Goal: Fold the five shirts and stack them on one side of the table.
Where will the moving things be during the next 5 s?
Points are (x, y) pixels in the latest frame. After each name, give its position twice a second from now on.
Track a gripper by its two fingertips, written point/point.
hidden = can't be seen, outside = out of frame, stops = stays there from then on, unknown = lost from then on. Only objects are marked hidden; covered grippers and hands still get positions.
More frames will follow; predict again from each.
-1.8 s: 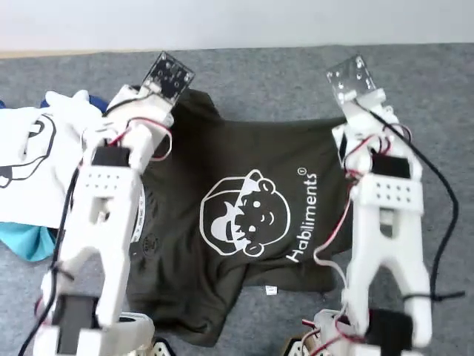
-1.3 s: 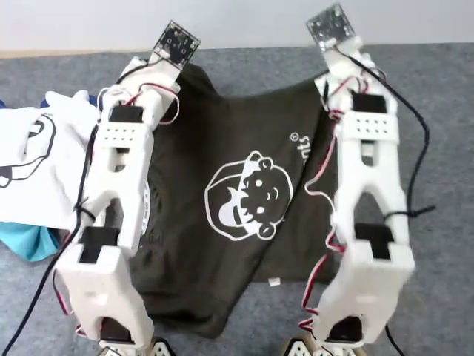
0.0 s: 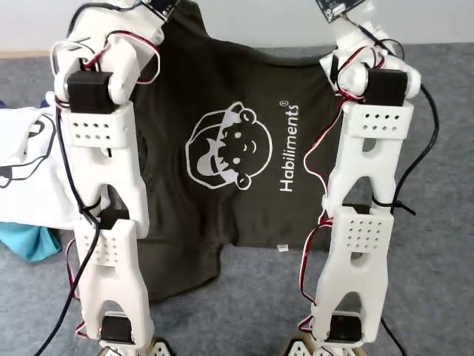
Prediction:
dark olive printed T-shirt: (212, 154) (212, 170) (213, 188) (213, 208) (213, 215) stops
left gripper: (138, 49)/(142, 52) (124, 86)/(129, 89) (121, 128)/(125, 131) (130, 179)/(135, 182) (132, 218)/(136, 221) (131, 240)/(136, 243) (129, 258)/(134, 262) (121, 251)/(132, 261) (115, 244)/(128, 253) (109, 237)/(123, 245) (101, 234)/(116, 242)
right gripper: (333, 79)/(337, 76) (330, 96)/(335, 93) (328, 119)/(333, 116) (326, 167)/(331, 164) (323, 212)/(328, 209) (322, 231)/(327, 227) (323, 234)/(331, 228) (324, 234)/(341, 221) (323, 215)/(343, 209) (317, 198)/(338, 198) (308, 189)/(328, 190)

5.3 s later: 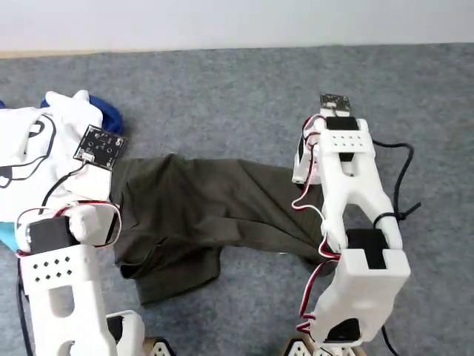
right gripper: (307, 187)/(327, 188) (313, 196)/(332, 197) (318, 205)/(337, 207) (310, 204)/(329, 205) (310, 196)/(329, 197) (311, 200)/(330, 201) (319, 206)/(338, 209) (312, 212)/(331, 214) (312, 212)/(331, 214) (316, 207)/(350, 209) (311, 202)/(341, 204)

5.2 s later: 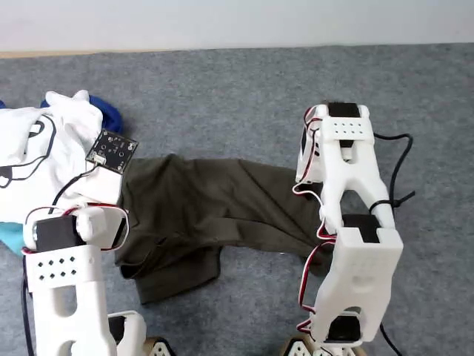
right gripper: (310, 200)/(338, 202) (313, 207)/(345, 209) (313, 208)/(344, 210) (313, 208)/(342, 210) stops

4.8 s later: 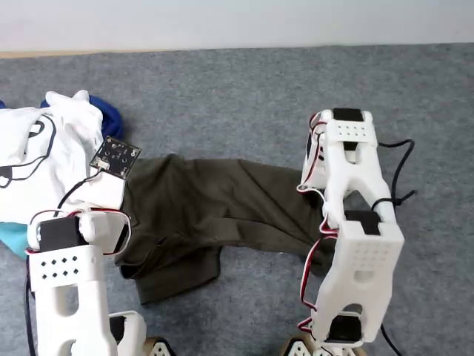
right gripper: (314, 207)/(342, 209) (316, 200)/(341, 202) (318, 195)/(337, 196) (321, 194)/(331, 195) (323, 192)/(328, 193) (330, 186)/(334, 188) (334, 186)/(338, 187) (333, 188)/(337, 190) (332, 189)/(336, 190) (332, 185)/(336, 186) (333, 175)/(337, 176)

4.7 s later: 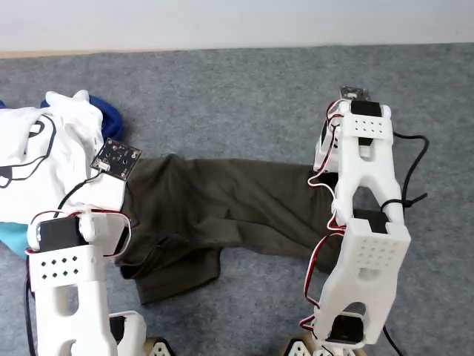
right gripper: (332, 182)/(336, 184) (334, 169)/(338, 171) (336, 156)/(340, 158) (338, 154)/(345, 156) (334, 168)/(348, 171) (333, 194)/(350, 197) (336, 232)/(353, 232) (317, 247)/(334, 239) (316, 247)/(330, 235) (320, 245)/(332, 230) (319, 248)/(330, 234)

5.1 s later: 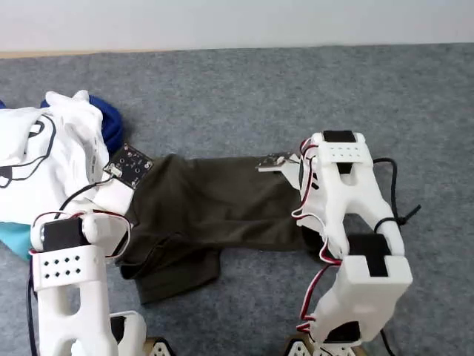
left gripper: (102, 245)/(116, 255) (102, 245)/(116, 255) (102, 245)/(116, 255) (102, 245)/(116, 255) (114, 252)/(126, 263) (126, 258)/(137, 271) (136, 264)/(147, 279) (147, 271)/(157, 288) (150, 274)/(159, 291) (164, 275)/(169, 282) (161, 251)/(165, 256)
right gripper: (319, 248)/(330, 235) (320, 245)/(324, 240) (321, 216)/(325, 212) (323, 188)/(327, 183) (321, 171)/(324, 167) (318, 155)/(322, 150) (317, 151)/(321, 146) (317, 150)/(320, 146) (311, 150)/(315, 145) stops

